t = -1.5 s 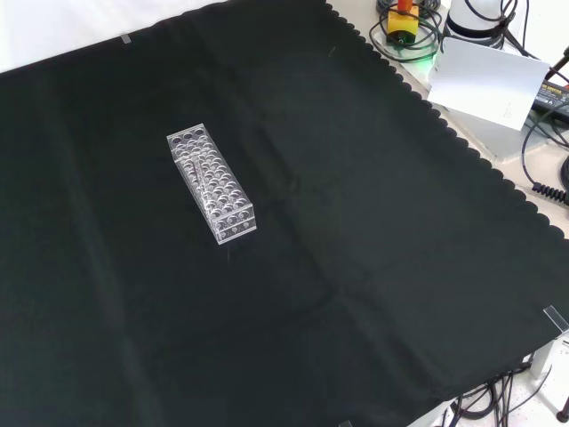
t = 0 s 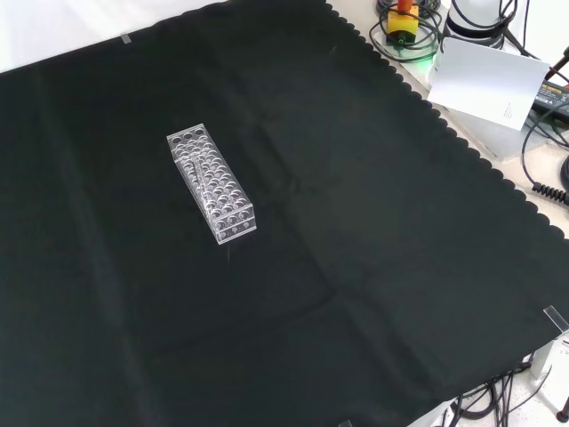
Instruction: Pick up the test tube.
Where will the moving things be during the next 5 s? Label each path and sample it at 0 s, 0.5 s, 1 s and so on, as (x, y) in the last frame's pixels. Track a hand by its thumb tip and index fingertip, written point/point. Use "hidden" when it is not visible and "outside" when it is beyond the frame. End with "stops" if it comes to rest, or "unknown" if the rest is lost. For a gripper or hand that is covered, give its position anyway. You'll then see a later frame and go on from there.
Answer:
white robot hand: outside (257, 37)/(195, 29) (235, 73)/(180, 72) (225, 106)/(178, 109) (220, 135)/(177, 140) (215, 158)/(177, 165) (213, 162)/(179, 168) (210, 166)/(182, 172) (208, 168)/(185, 173) stops

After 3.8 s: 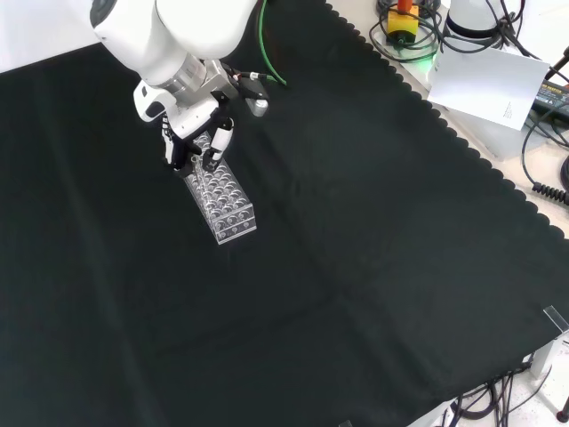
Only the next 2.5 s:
clear test tube: (203, 186) (204, 186) (204, 185) (205, 185) (199, 172) (193, 159)
white robot hand: (208, 168)/(184, 173) (208, 168)/(186, 173) (209, 168)/(188, 172) (209, 167)/(189, 172) (203, 153)/(183, 158) (198, 140)/(177, 144)

